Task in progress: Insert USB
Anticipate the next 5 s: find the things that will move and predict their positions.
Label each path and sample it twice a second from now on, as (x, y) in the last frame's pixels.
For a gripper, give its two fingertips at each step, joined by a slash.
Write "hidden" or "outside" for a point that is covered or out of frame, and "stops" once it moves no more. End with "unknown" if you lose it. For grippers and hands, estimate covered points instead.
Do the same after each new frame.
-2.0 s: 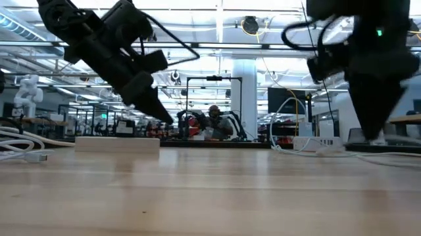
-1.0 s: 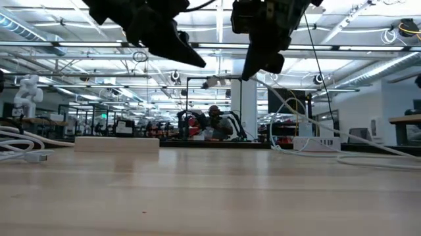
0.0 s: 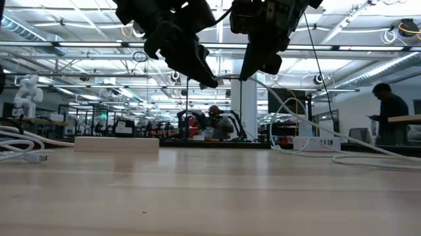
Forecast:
white USB cable: (329, 130) (330, 131) (330, 131) (310, 132) (277, 133) (245, 136) (216, 139) (207, 136) (207, 130) (210, 125) (212, 123)
white power strip: (116, 145) (116, 145) (116, 145) (116, 145) (115, 145) (115, 145) (114, 145) (123, 145) (153, 146) (156, 147) (111, 145)
black USB power adapter: (125, 128) (125, 128) (125, 128) (124, 128) (123, 128) (123, 128) (122, 128) (132, 128) (161, 128) (163, 128) (117, 128)
robot's left gripper: (212, 85)/(209, 85) (217, 80)/(215, 79) (216, 80)/(215, 80) (217, 82)/(216, 82) (180, 65)/(180, 65) (146, 85)/(146, 84) (145, 79)/(145, 79) (145, 79)/(145, 78) (146, 71)/(146, 70) (157, 64)/(156, 64) (163, 75)/(163, 74)
robot's right gripper: (241, 77)/(241, 77) (243, 78)/(243, 78) (244, 79)/(244, 79) (244, 77)/(244, 80) (239, 44)/(240, 50) (199, 69)/(199, 69) (146, 126)/(146, 126) (158, 153)/(158, 153) (191, 155)/(191, 155) (210, 147)/(210, 147) (205, 126)/(205, 126)

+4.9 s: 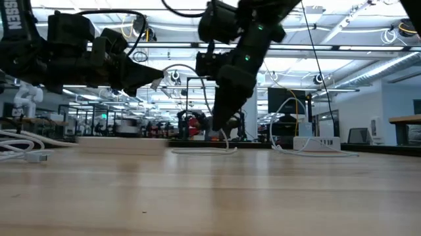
white USB cable: (215, 125) (201, 118) (156, 125) (134, 127) (136, 126) (152, 122) (166, 120) (176, 121) (183, 117) (196, 119) (212, 128)
white power strip: (122, 146) (66, 142) (66, 142) (67, 142) (79, 143) (122, 146) (161, 148) (180, 148) (181, 148) (182, 148) (188, 148)
black USB power adapter: (128, 128) (75, 126) (75, 126) (76, 126) (87, 127) (129, 127) (167, 127) (188, 128) (188, 128) (189, 128) (194, 128)
robot's left gripper: (163, 75)/(162, 74) (160, 49)/(160, 48) (148, 49)/(148, 48) (138, 56)/(138, 55) (137, 62)/(137, 61) (137, 57)/(137, 57) (138, 59)/(138, 58) (138, 61)/(137, 60) (158, 48)/(157, 47) (171, 63)/(171, 62) (192, 87)/(191, 87)
robot's right gripper: (215, 129)/(215, 129) (157, 105)/(157, 105) (115, 115)/(115, 115) (90, 125)/(90, 125) (104, 157)/(104, 157) (161, 171)/(161, 171) (198, 166)/(198, 166) (221, 160)/(221, 160) (220, 160)/(220, 160) (223, 163)/(223, 163) (226, 158)/(226, 158)

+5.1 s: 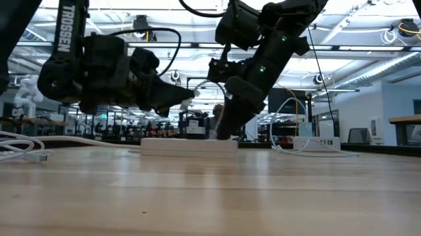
white USB cable: (216, 130) (222, 133) (222, 133) (222, 133) (222, 134) (222, 134) (223, 135) (224, 136) stops
robot's left gripper: (192, 93)/(191, 92) (209, 98)/(209, 98) (209, 101)/(208, 101) (208, 111)/(208, 110) (202, 111)/(201, 110) (207, 106)/(207, 106) (208, 105)/(207, 104) (207, 102)/(207, 102) (206, 113)/(205, 112) (200, 80)/(199, 78) (166, 137)/(165, 137)

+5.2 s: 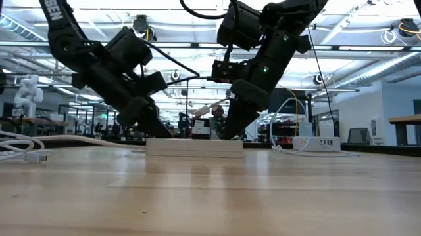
white USB cable: (226, 136) (226, 136) (230, 137) (235, 140) (231, 148) (222, 151) (222, 151) (222, 151) (222, 151) (224, 150) (226, 149)
robot's left gripper: (171, 140)/(171, 140) (165, 128)/(165, 128) (169, 148)/(169, 148) stops
robot's right gripper: (234, 155)/(234, 155) (234, 155)/(234, 155) (237, 152)/(237, 152) (261, 140)/(261, 140) (348, 141)/(343, 145) (264, 144)/(263, 143) (284, 164)/(288, 163) (252, 164)/(263, 172) (258, 165)/(270, 174) (278, 156)/(289, 161) (272, 152)/(283, 157)

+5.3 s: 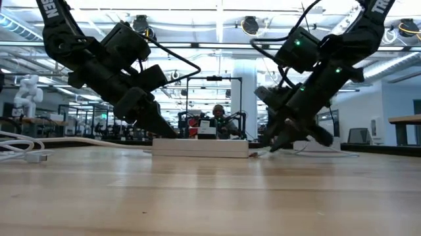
white USB cable: (227, 149) (172, 127) (162, 110) (149, 102) (147, 102) (147, 104) (147, 102) (147, 103) stops
robot's right gripper: (262, 147)/(271, 152) (230, 105)/(230, 105) (209, 63)/(209, 63) (202, 73)/(202, 73) (201, 72)/(201, 72) (199, 81)/(199, 81) (198, 74)/(198, 74) (199, 78)/(199, 78) (198, 76)/(198, 76) (194, 76)/(194, 76) (190, 79)/(190, 79)

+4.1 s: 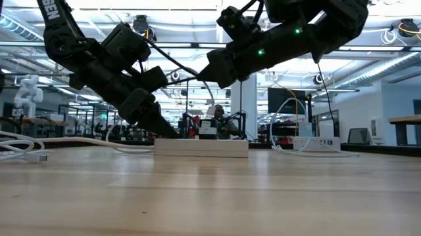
white USB cable: (147, 103) (146, 103) (144, 104) (143, 104) (138, 110) (135, 107) (138, 107) (142, 107) (146, 108) (147, 106) (156, 106)
robot's right gripper: (198, 77)/(198, 77) (194, 77)/(194, 77) (190, 80)/(190, 80) (187, 82)/(187, 82) (179, 98)/(179, 98) (171, 95)/(173, 96) (182, 78)/(188, 81) (215, 74)/(221, 85) (187, 102)/(199, 114) (186, 115)/(187, 115) (200, 71)/(200, 71)

